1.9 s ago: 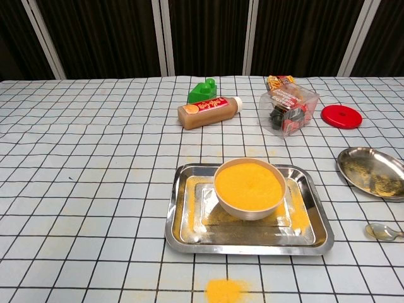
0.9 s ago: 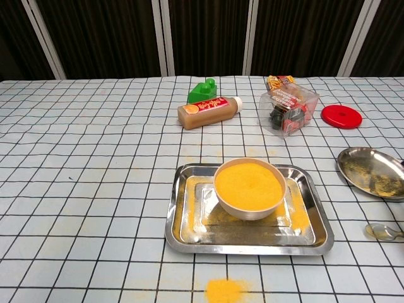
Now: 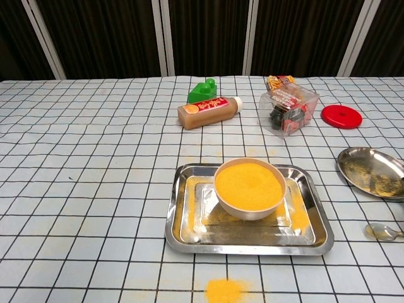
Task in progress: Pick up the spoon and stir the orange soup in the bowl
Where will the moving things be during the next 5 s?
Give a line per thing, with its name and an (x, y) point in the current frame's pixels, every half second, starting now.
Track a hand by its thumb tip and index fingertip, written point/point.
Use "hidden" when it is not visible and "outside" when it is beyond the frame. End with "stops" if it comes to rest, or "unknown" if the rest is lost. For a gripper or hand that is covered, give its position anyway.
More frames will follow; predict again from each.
metal spoon: (389, 233) (389, 233) (389, 233) (389, 233) (389, 233) (389, 232) (389, 232) (388, 214) (364, 180) (292, 172) (270, 177)
five-fingered robot hand: outside outside outside outside outside outside outside outside (387, 179)/(383, 173) (321, 174)/(316, 169) (296, 175)/(294, 170)

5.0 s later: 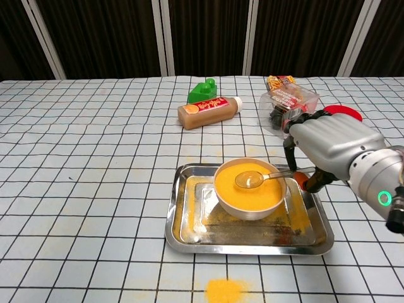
five-fingered robot hand: (296, 175)/(294, 170) (291, 174)/(288, 170) (297, 179)/(290, 172) (305, 181)/(295, 174) (302, 182)/(291, 171) (300, 180)/(291, 169) (296, 182)/(288, 173) (293, 185)/(287, 177) (293, 186)/(287, 179) (292, 183)/(288, 180) (293, 179)/(290, 179)

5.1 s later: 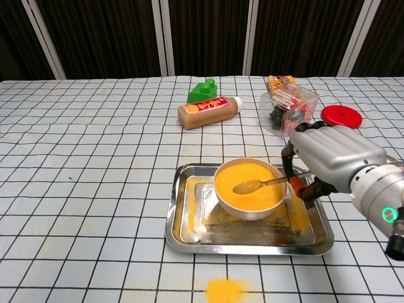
metal spoon: (268, 182) (263, 168) (257, 167) (251, 160) (251, 154) (266, 163) (275, 178) (270, 171) (271, 167) (277, 173) (274, 174)
five-fingered robot hand: (293, 179)/(290, 179) (290, 160)/(285, 176) (286, 159)/(282, 178) (280, 154)/(276, 168) (276, 146)/(269, 146) (288, 152)/(279, 148) (296, 167)/(287, 165) (290, 161)/(282, 159) (292, 156)/(284, 152) (298, 162)/(291, 158) (295, 162)/(288, 159)

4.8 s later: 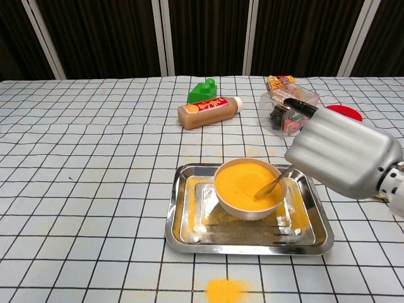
metal spoon: (278, 179) (269, 168) (265, 157) (267, 157) (264, 168) (263, 162) (265, 163) (263, 172) (267, 170) (268, 176) (266, 185)
five-fingered robot hand: (299, 168)/(292, 164) (290, 156)/(284, 152) (287, 145)/(280, 141) (287, 145)/(281, 142) (284, 155)/(277, 152) (285, 150)/(277, 146) (287, 153)/(280, 149) (285, 161)/(277, 158) (289, 158)/(281, 153) (291, 163)/(283, 157) (289, 173)/(281, 168)

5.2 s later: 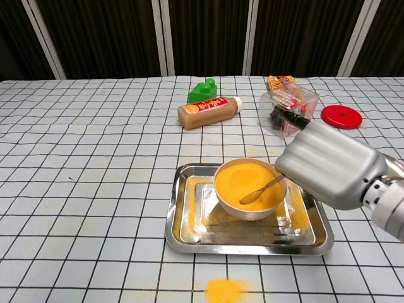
metal spoon: (266, 187) (265, 169) (273, 169) (271, 166) (284, 154) (334, 133) (391, 156) (397, 180) (388, 185) (398, 179) (397, 179)
five-fingered robot hand: (288, 175)/(281, 171) (288, 158)/(280, 154) (296, 157)/(287, 152) (296, 153)/(288, 148) (313, 141)/(304, 135) (340, 109)/(333, 104) outside outside outside outside outside

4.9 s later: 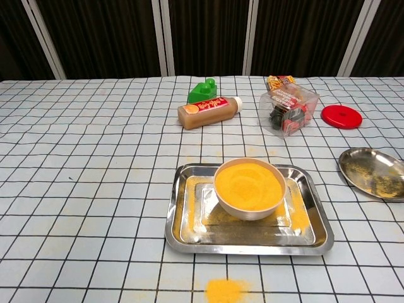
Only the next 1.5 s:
metal spoon: (398, 179) (393, 178) (388, 178) (384, 178)

